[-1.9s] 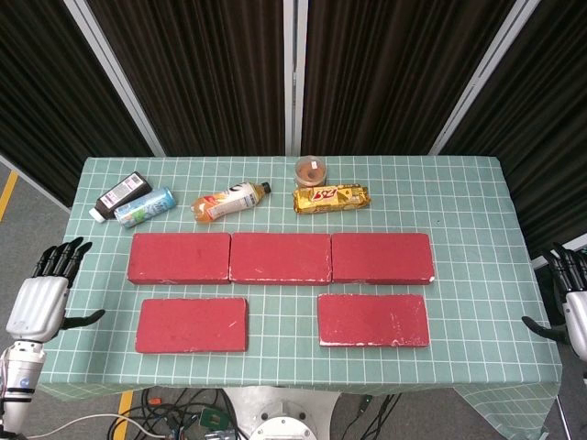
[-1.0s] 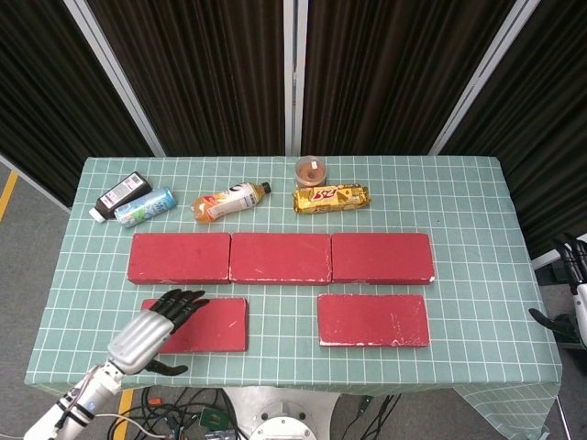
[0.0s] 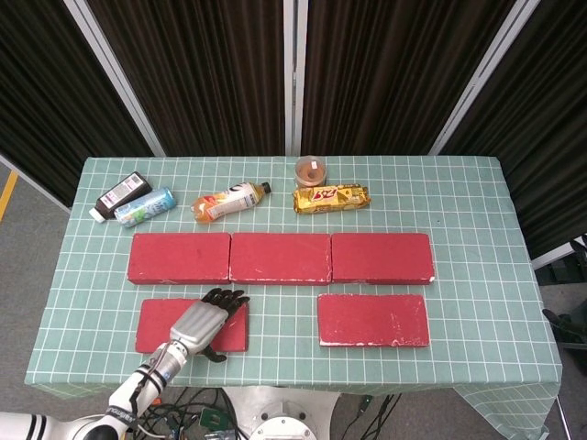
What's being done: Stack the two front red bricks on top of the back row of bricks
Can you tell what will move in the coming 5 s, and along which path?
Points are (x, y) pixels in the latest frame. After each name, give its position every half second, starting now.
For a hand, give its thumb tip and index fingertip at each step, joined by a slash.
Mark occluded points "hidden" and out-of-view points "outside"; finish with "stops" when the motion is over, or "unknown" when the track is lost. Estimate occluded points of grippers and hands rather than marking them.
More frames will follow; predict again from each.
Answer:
red brick: (192, 324) (192, 324) (191, 324) (191, 325) (187, 317) (199, 270) (226, 254) (231, 252) (226, 253) stops
left robot hand: (226, 358)/(249, 299) (220, 355)/(241, 295) (216, 353)/(235, 293) (216, 355)/(234, 293) (213, 348)/(231, 284) (225, 299)/(243, 236) (250, 281)/(269, 222) (253, 278)/(274, 221) (249, 278)/(269, 223) stops

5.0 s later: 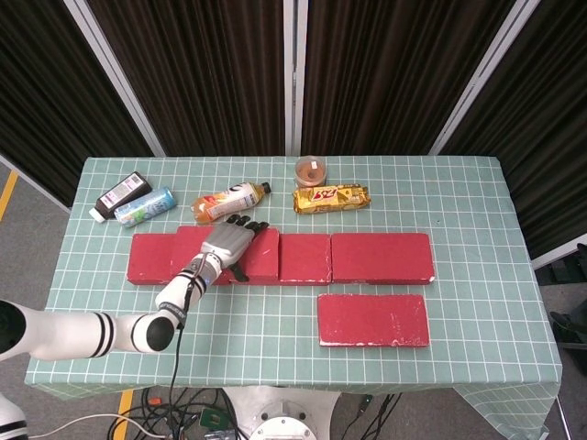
left robot hand: (248, 280)/(268, 225) (245, 280)/(267, 225) (246, 279)/(267, 223) (227, 279)/(249, 218) (163, 297)/(174, 231) (110, 317)/(109, 248) (94, 330)/(88, 259) (86, 337)/(80, 266) (81, 341)/(77, 270) stops
right robot hand: (551, 313)/(578, 245) (550, 313)/(576, 245) (549, 313)/(576, 245) (548, 316)/(572, 247) (510, 334)/(511, 265) (459, 350)/(437, 285) (412, 350)/(381, 291) (392, 350)/(362, 292) (383, 350)/(356, 291) (381, 349)/(355, 290) (384, 343)/(357, 282)

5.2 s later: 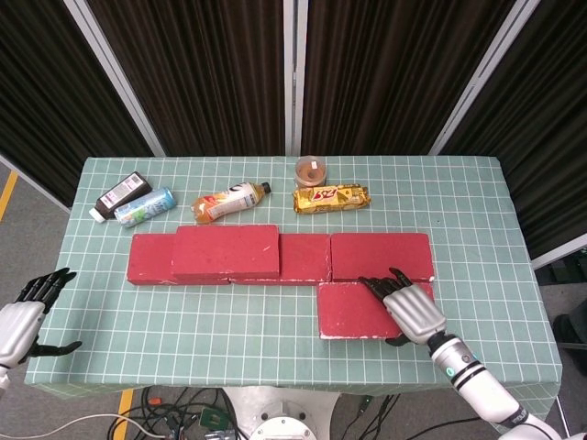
chipped red brick: (377, 310) (380, 257) (359, 247) (341, 250) (336, 252) (334, 253) (335, 252) (331, 253) (330, 254) stops
right robot hand: (385, 341)/(359, 279) (388, 287)/(359, 224) (368, 274)/(339, 216) (350, 276)/(324, 220) (345, 277)/(319, 221) (343, 278)/(317, 222) (343, 276)/(319, 221) (340, 277)/(315, 222) (339, 279)/(313, 223) stops

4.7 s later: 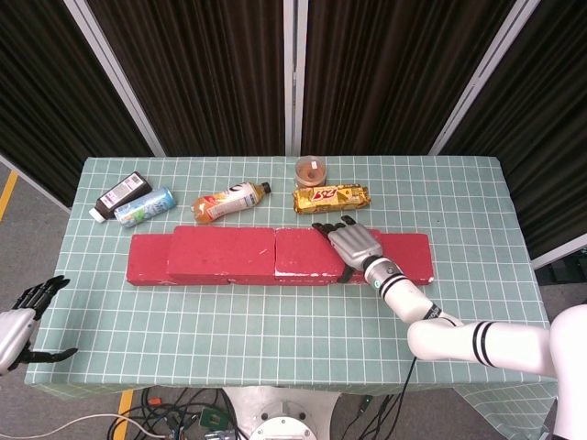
left robot hand: (77, 349)/(70, 280) (76, 349)/(68, 280) (75, 349)/(67, 280) (79, 349)/(72, 280) (80, 345)/(72, 275) (81, 342)/(72, 272) (81, 344)/(73, 274) (81, 347)/(74, 277) (79, 344)/(70, 274) (70, 333)/(57, 264) (63, 325)/(49, 259)
right robot hand: (337, 280)/(312, 225) (336, 282)/(310, 226) (336, 282)/(309, 225) (375, 263)/(356, 199) (398, 253)/(387, 191) (393, 252)/(383, 194) (383, 253)/(372, 196) (379, 254)/(367, 197) (385, 254)/(373, 196) (426, 270)/(418, 206) (473, 293)/(471, 225)

